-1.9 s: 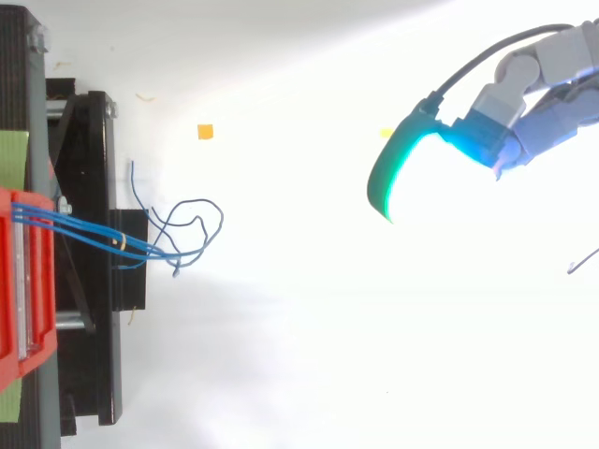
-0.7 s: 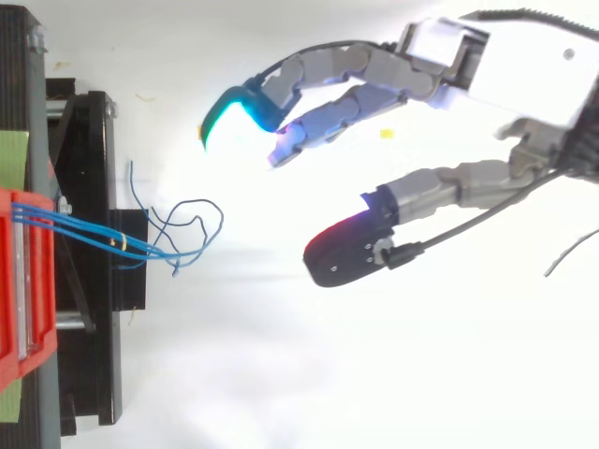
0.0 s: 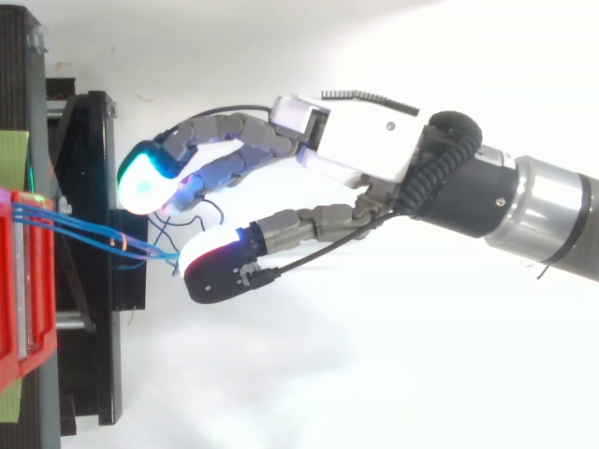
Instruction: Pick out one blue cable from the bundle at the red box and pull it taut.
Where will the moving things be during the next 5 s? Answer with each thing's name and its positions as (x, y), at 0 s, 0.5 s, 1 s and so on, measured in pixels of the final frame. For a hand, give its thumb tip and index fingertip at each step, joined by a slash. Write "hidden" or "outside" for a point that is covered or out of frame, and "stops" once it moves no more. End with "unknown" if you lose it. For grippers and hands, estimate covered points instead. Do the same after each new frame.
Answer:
blue cable: (133, 237) (133, 237) (133, 238) (133, 242) (134, 225) (134, 219) (135, 247) (135, 256) (143, 260) (149, 257) (152, 252)
blue cable: (136, 241) (136, 241) (136, 242) (136, 247) (137, 231) (137, 225) (138, 254) (137, 263) (143, 267) (148, 264) (149, 258)
blue cable: (116, 246) (116, 246) (116, 247) (115, 257) (115, 253) (115, 252) (114, 272) (114, 281) (116, 284) stops
robot hand with glowing fingertips: (181, 274)/(134, 210) (162, 297)/(112, 256) (153, 316)/(103, 279) (150, 321)/(112, 296) (150, 290)/(116, 274) (144, 268)/(116, 266) (130, 306)/(103, 298) (124, 311)/(104, 314) (133, 323)/(121, 321) (147, 330)/(137, 317) (159, 332)/(146, 308)

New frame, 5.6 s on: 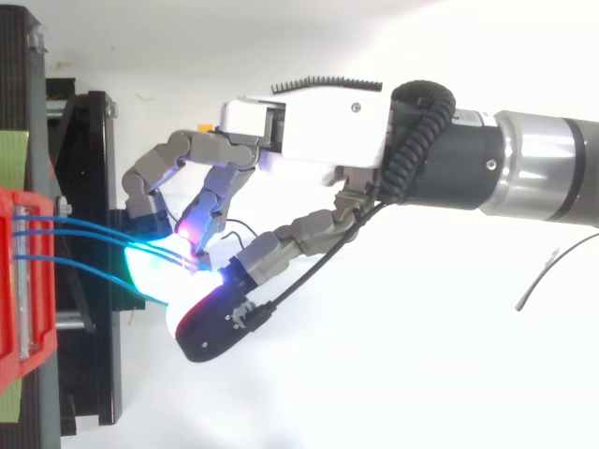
blue cable: (154, 246) (159, 242) (162, 239) (159, 239) (157, 239) (156, 237) (156, 230) (155, 226) stops
robot hand with glowing fingertips: (173, 335)/(157, 298) (161, 321)/(152, 297) (153, 310)/(148, 296) (159, 314)/(149, 293) (165, 317)/(150, 289) (174, 322)/(153, 285) (163, 299)/(152, 276) (150, 273)/(150, 269) (159, 285)/(151, 270) (167, 298)/(151, 271) (164, 289)/(153, 267)

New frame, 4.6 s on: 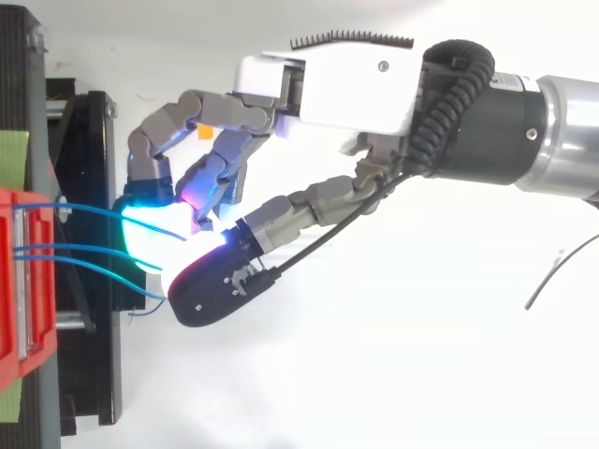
blue cable: (155, 226) (154, 220) (154, 215) (153, 209) (153, 209) (153, 209) (156, 215) (162, 218) (168, 220) (175, 221) (184, 225)
robot hand with glowing fingertips: (168, 300)/(152, 271) (163, 287)/(153, 266) (158, 273)/(154, 261) (153, 259)/(155, 256) (152, 251)/(155, 255) (150, 243)/(154, 254) (153, 249)/(156, 260) (162, 245)/(165, 262) (171, 240)/(170, 261) (178, 237)/(173, 258) (185, 240)/(178, 264)

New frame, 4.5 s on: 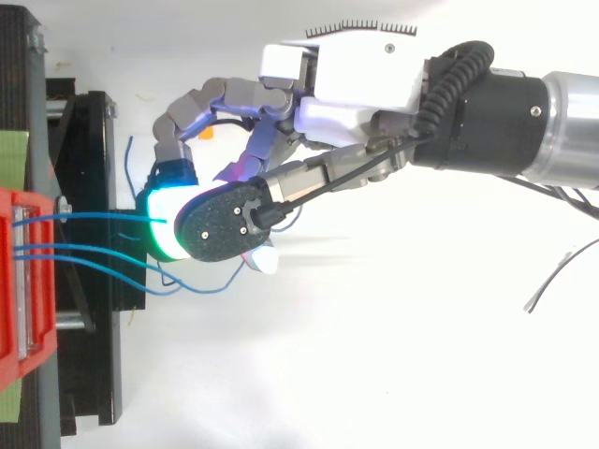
blue cable: (175, 221) (184, 225) (192, 229) (195, 229) (197, 228) (199, 226) (200, 225) (201, 228) (202, 247) (203, 257) (206, 259)
blue cable: (152, 259) (151, 260) (150, 260) (150, 260) (150, 259) (151, 259) (151, 260) (151, 263) (150, 271) (150, 275) (155, 277)
blue cable: (117, 272) (117, 271) (117, 271) (117, 270) (117, 270) (117, 269) (117, 271) (117, 275) (116, 282) (115, 288) (114, 291)
robot hand with glowing fingertips: (178, 237)/(173, 258) (185, 240)/(178, 264) (192, 244)/(183, 270) (194, 244)/(185, 269) (194, 242)/(186, 266) (195, 240)/(186, 263) (196, 241)/(188, 260) (200, 247)/(191, 261) (210, 270)/(200, 281) (216, 283)/(206, 292) (240, 282)/(231, 289)

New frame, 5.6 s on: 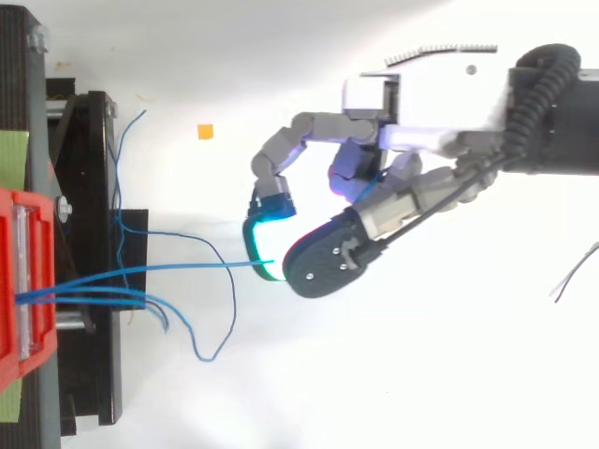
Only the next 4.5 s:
blue cable: (212, 259) (215, 248) stops
blue cable: (110, 295) (110, 282) stops
robot hand with glowing fingertips: (285, 277)/(278, 280) (300, 258)/(289, 263) stops

